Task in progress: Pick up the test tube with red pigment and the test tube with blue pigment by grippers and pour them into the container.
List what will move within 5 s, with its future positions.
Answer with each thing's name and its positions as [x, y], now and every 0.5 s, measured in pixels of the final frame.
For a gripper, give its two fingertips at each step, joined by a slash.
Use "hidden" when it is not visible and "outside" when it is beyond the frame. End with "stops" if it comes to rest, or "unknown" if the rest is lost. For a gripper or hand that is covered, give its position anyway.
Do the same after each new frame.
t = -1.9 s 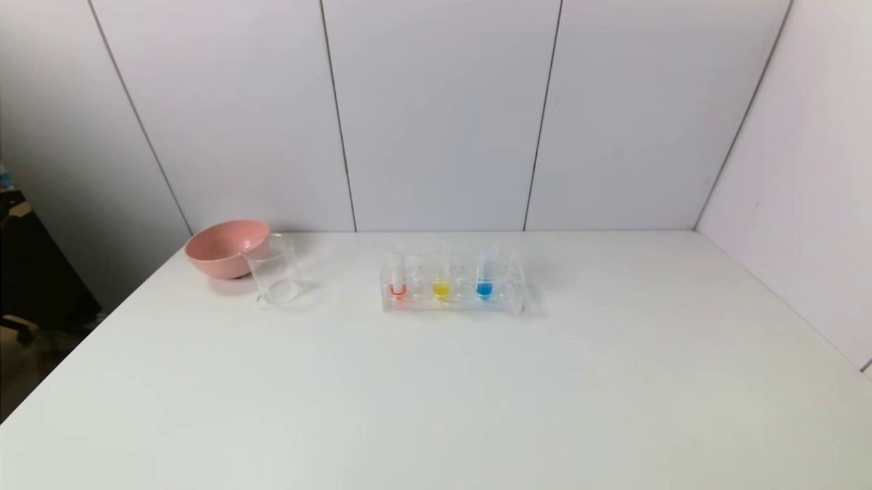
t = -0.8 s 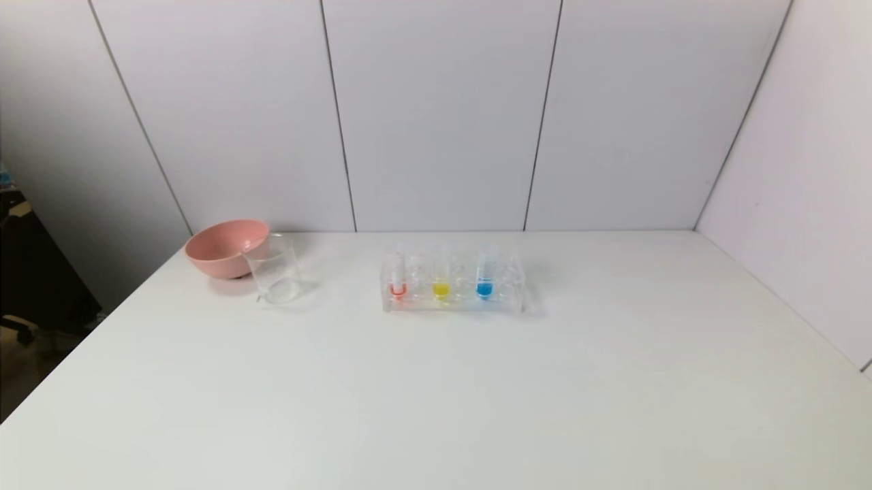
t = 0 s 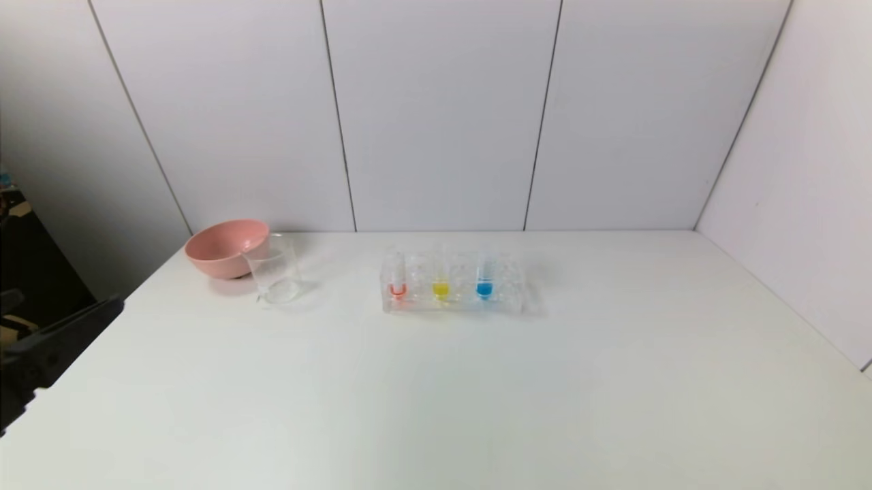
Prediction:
robot's left gripper: [34, 297]/[125, 298] [206, 249]/[270, 254] [296, 258]/[365, 258] [333, 266]/[400, 262] [359, 262]/[421, 260] [367, 259]/[425, 259] [367, 266]/[423, 266] [385, 266]/[404, 266] [389, 262]/[401, 262] [383, 225]/[397, 225] [377, 216]/[392, 217]

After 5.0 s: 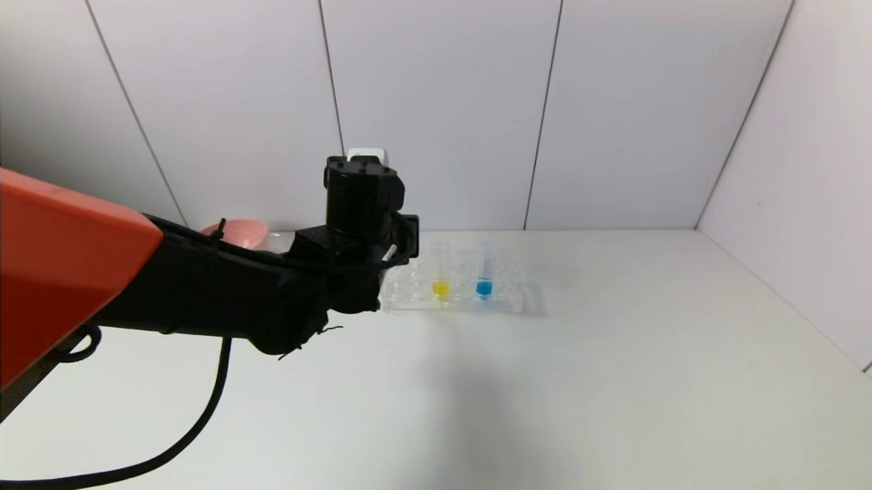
test tube with red pigment: hidden hidden hidden [184, 249] [198, 229] [211, 232] [215, 230] [219, 226] [222, 229] [224, 234] [226, 238]
robot's left gripper: [377, 216]/[392, 217] [299, 225]/[313, 227] [193, 245]/[203, 249] [172, 243]/[181, 247] [193, 215]/[203, 221] [211, 220]/[219, 228] [222, 215]/[227, 226] [225, 207]/[229, 218] [226, 209]/[229, 221] [233, 211]/[236, 223] [235, 222]/[237, 234]

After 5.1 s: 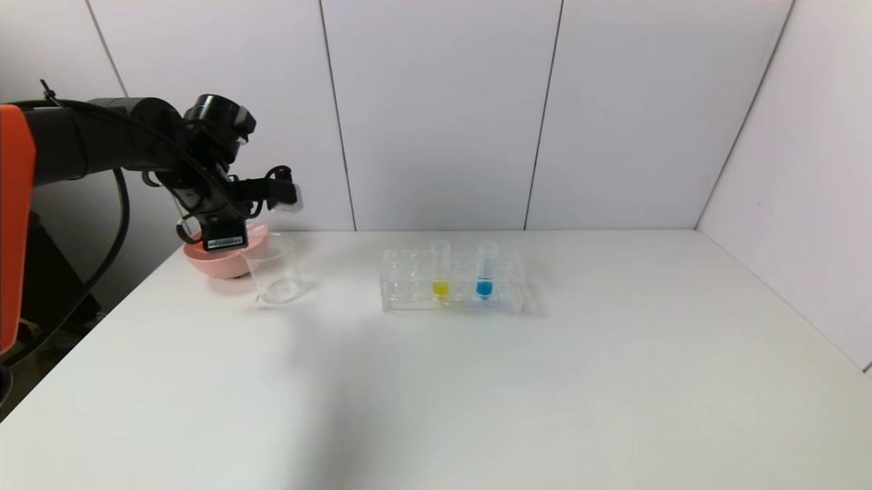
test tube with red pigment: [226, 240] [225, 239] [222, 237] [220, 237] [217, 238] [215, 238] [216, 238] [217, 237] [217, 236] [214, 232] [208, 226]
robot's left gripper: [236, 226]/[237, 238] [232, 229]/[234, 241] [224, 225]/[226, 237] [226, 224]/[227, 237] [223, 227]/[223, 240] [219, 229]/[218, 241] [219, 231]/[219, 244] [221, 231]/[220, 244] [218, 228]/[218, 241] [220, 225]/[219, 238] [212, 212]/[217, 223]

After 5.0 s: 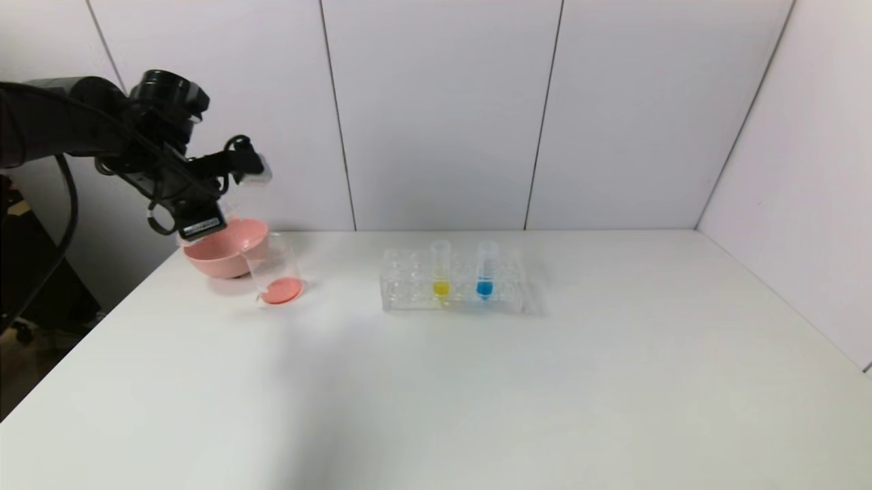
test tube with red pigment: [208, 226] [199, 212] [176, 203] [164, 186] [195, 215] [205, 230] [215, 246] [222, 256] hidden [222, 256] hidden
robot's left gripper: [212, 212]/[217, 223] [197, 193]/[209, 196] [165, 199]/[180, 198] [161, 180]/[175, 179] [196, 201]/[209, 200] [196, 202]/[210, 200] [181, 203]/[225, 197] [182, 189]/[241, 183] [216, 214]/[272, 213] [261, 262]/[314, 276] [337, 297]/[405, 325]

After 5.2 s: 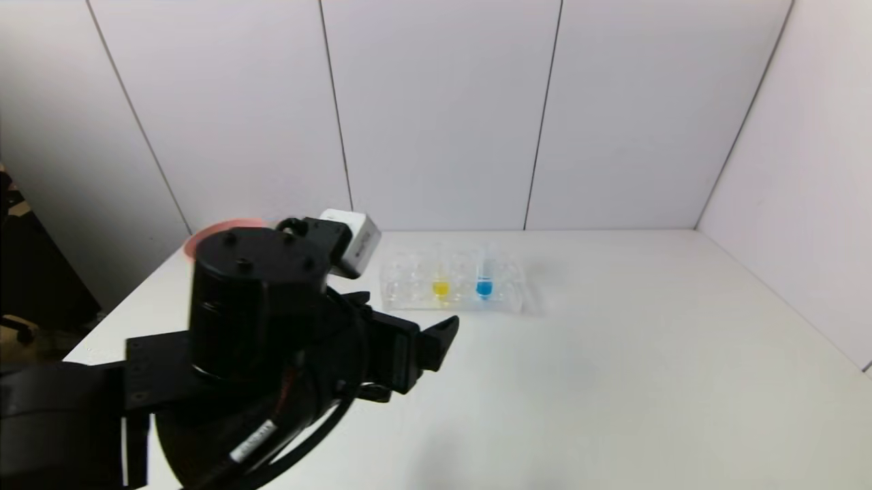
robot's left gripper: [368, 298]/[447, 319] [439, 286]/[518, 295] [475, 303]/[546, 309] [471, 280]/[535, 281] [465, 257]/[522, 257] [460, 258]/[515, 258] [461, 256]/[514, 255] [480, 256]/[495, 255] [481, 254]/[494, 253] [482, 232]/[495, 230] [484, 221]/[498, 219]

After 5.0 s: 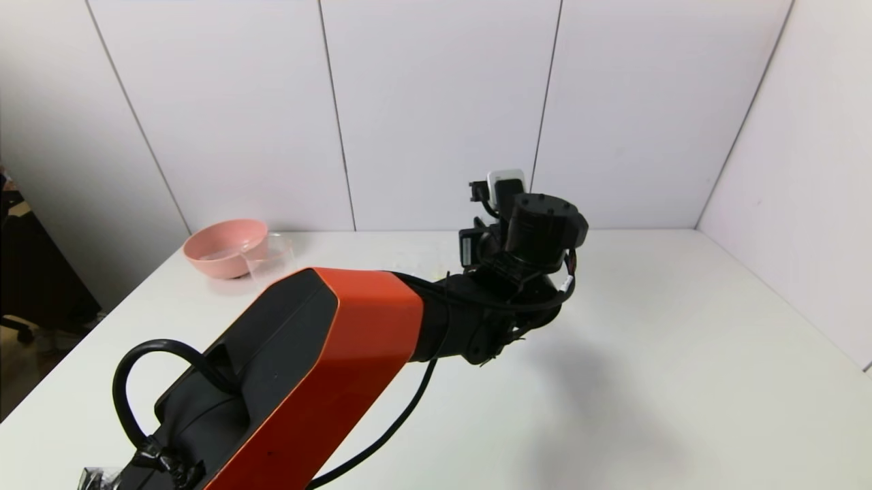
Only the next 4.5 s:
test tube with blue pigment: hidden hidden [425, 289] [301, 294] [157, 301] [135, 276] [168, 240] [204, 226] [217, 235] [219, 245]
robot's left gripper: [484, 221]/[498, 219] [487, 235]/[502, 236] [449, 272]/[465, 279] [283, 275]/[292, 283] [157, 276]/[161, 286] [140, 258]/[145, 266] [173, 215]/[177, 219] [215, 204]/[220, 208] [230, 224]/[236, 229] [234, 230]/[239, 238]

